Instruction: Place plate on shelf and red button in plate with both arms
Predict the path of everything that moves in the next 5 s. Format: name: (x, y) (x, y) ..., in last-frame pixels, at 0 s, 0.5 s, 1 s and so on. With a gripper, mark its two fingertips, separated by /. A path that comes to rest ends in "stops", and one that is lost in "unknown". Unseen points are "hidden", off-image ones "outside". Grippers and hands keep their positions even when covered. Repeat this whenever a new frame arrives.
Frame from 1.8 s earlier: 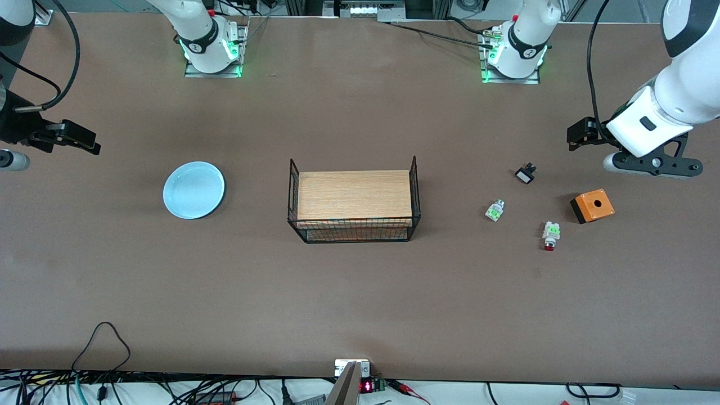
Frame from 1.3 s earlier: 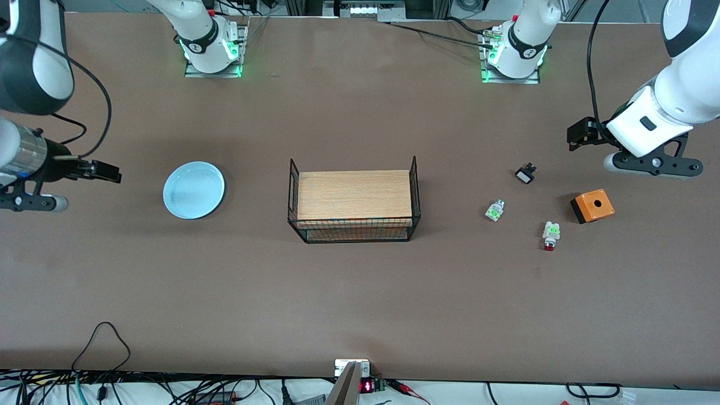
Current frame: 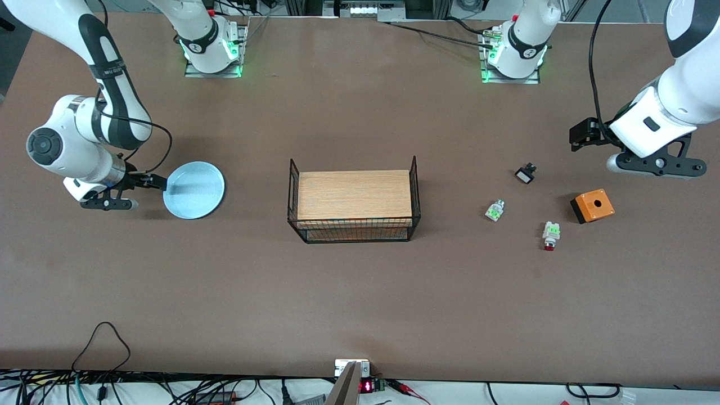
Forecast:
light blue plate: (193, 190) (193, 190) (193, 190) (192, 190) (190, 190) (194, 184) (200, 171) (235, 155) (292, 145) (327, 148) (338, 166)
robot's right gripper: (134, 187)/(163, 188) (140, 190)/(169, 191) (144, 189)/(172, 190) (156, 191)/(169, 191) (161, 190)/(163, 190) (162, 179)/(163, 179) (164, 164)/(165, 164) (199, 137)/(200, 138) (271, 118)/(272, 119) (303, 126)/(304, 127) (311, 144)/(312, 145)

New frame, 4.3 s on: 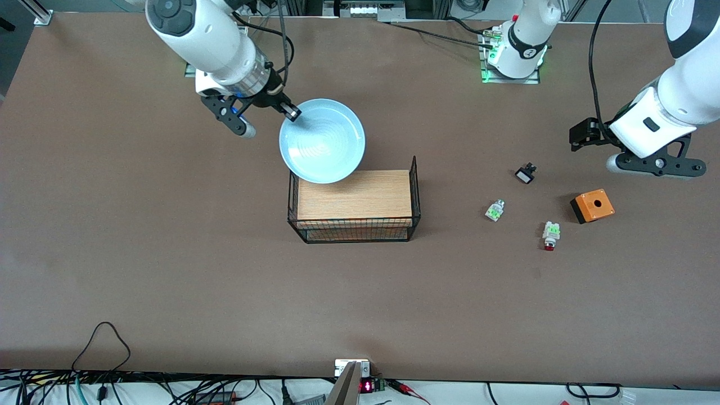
light blue plate: (322, 141) (333, 159) (341, 172) (345, 177) (352, 183) (354, 188) stops
red button with white-green body: (551, 235) (551, 235) (551, 235) (551, 235) (551, 235) (551, 235) (551, 235) (551, 235) (551, 235) (552, 220) (504, 180)
robot's left gripper: (574, 147)/(620, 152) (574, 147)/(620, 152) (575, 147)/(621, 152) (575, 147)/(621, 152) (566, 160)/(609, 164) (548, 213)/(585, 217) (536, 225)/(569, 233) (541, 232)/(570, 241) (543, 235)/(556, 239) (546, 217)/(560, 222) (508, 168)/(524, 174)
robot's right gripper: (294, 115)/(294, 116) (309, 140)/(310, 141) (317, 146)/(317, 146) (321, 153)/(321, 154) (329, 160)/(330, 161) (327, 164)/(330, 167) (317, 152)/(335, 169) (241, 143)/(273, 159) (122, 172)/(159, 183) (52, 163)/(91, 168) (53, 155)/(94, 157)

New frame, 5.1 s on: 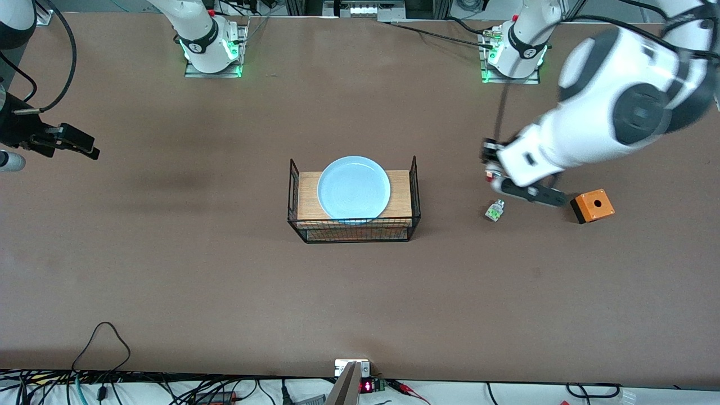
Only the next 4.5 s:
red button with white-green body: (493, 171) hidden hidden hidden (360, 191) stops
robot's left gripper: (484, 159)/(500, 164) (374, 148)/(390, 152) (353, 180)/(368, 183) (351, 186)/(369, 190) (375, 173)/(414, 177) (469, 155)/(513, 153) (544, 153)/(590, 156) (584, 156)/(632, 158) (582, 157)/(624, 158) (580, 144)/(624, 149)

